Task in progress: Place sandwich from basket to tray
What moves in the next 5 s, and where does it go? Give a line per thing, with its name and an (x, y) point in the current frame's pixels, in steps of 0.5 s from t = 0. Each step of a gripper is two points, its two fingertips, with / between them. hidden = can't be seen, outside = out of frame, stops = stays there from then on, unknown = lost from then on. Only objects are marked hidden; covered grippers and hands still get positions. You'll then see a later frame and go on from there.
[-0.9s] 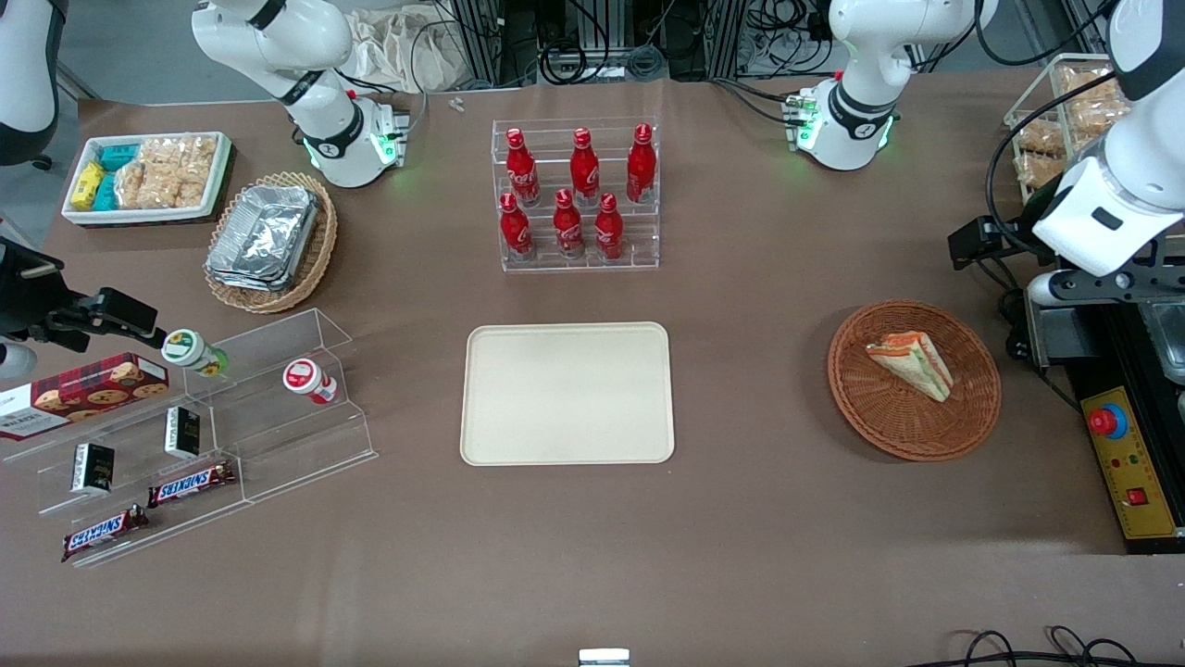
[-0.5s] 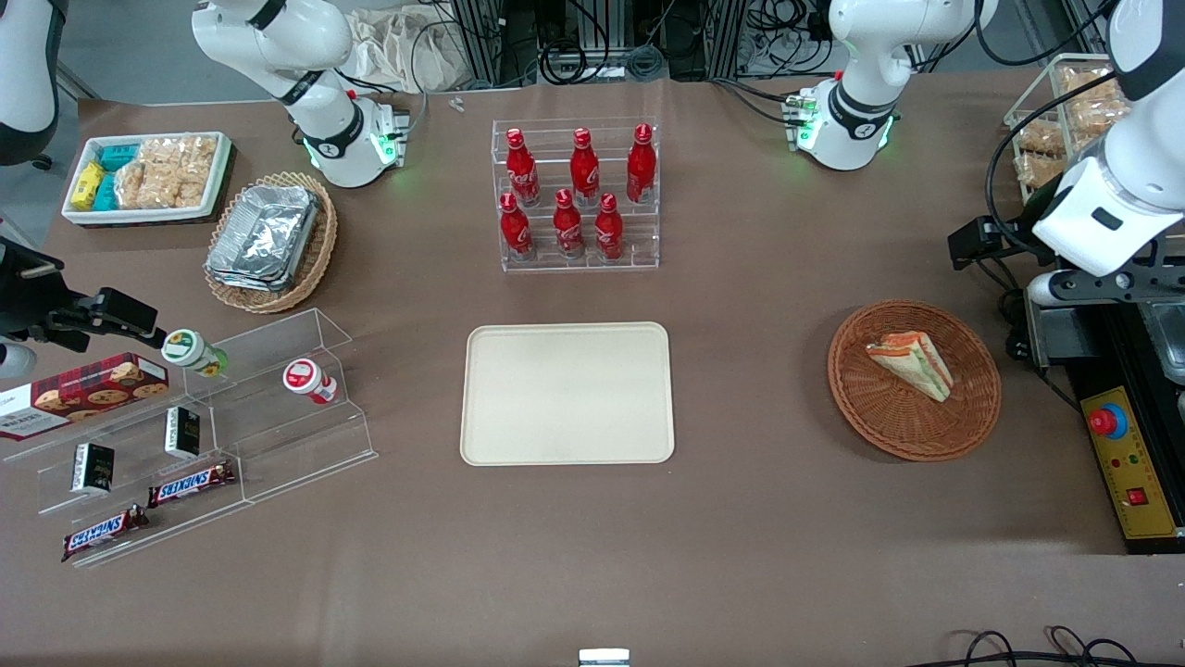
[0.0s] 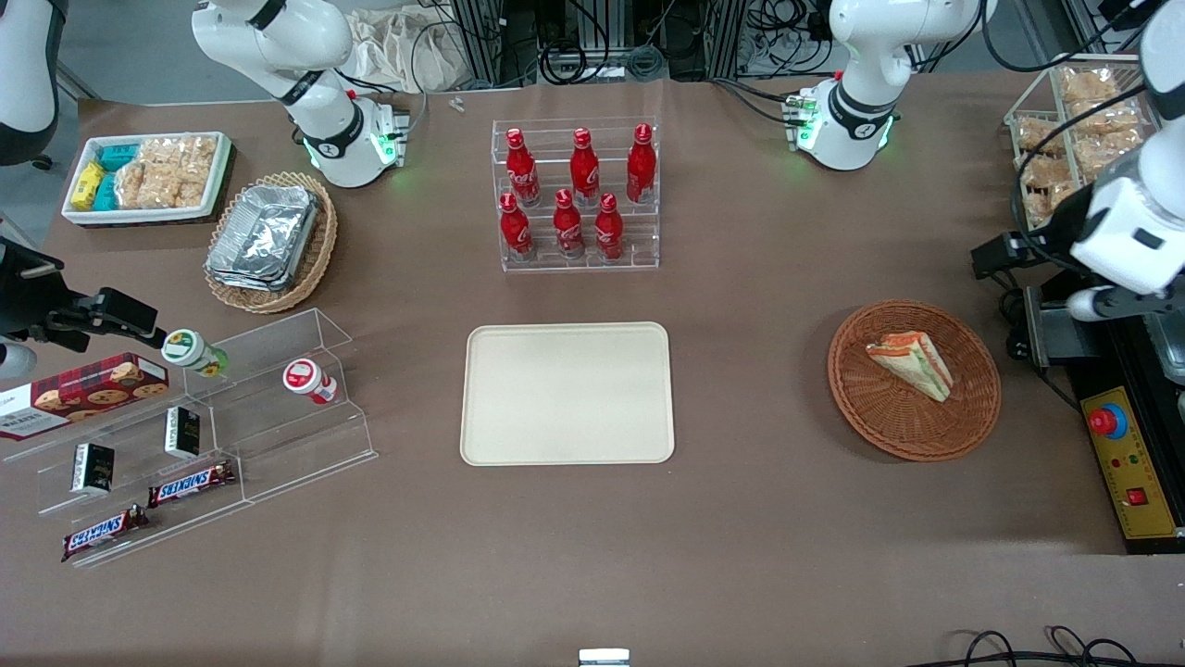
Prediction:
triangular sandwich: (913, 363) (913, 363) (913, 363) (913, 363) (913, 363) (921, 342) (819, 330) (712, 332) (656, 361) (647, 374) (645, 373)
gripper: (975, 275)/(1048, 263) (972, 303)/(1032, 278) (925, 354)/(967, 321) (896, 372)/(932, 340) (891, 370)/(922, 342) (911, 347)/(926, 334) (817, 289)/(829, 285) (684, 298)/(696, 299) (642, 336)/(653, 337) (640, 353)/(657, 356) (633, 350)/(682, 355)

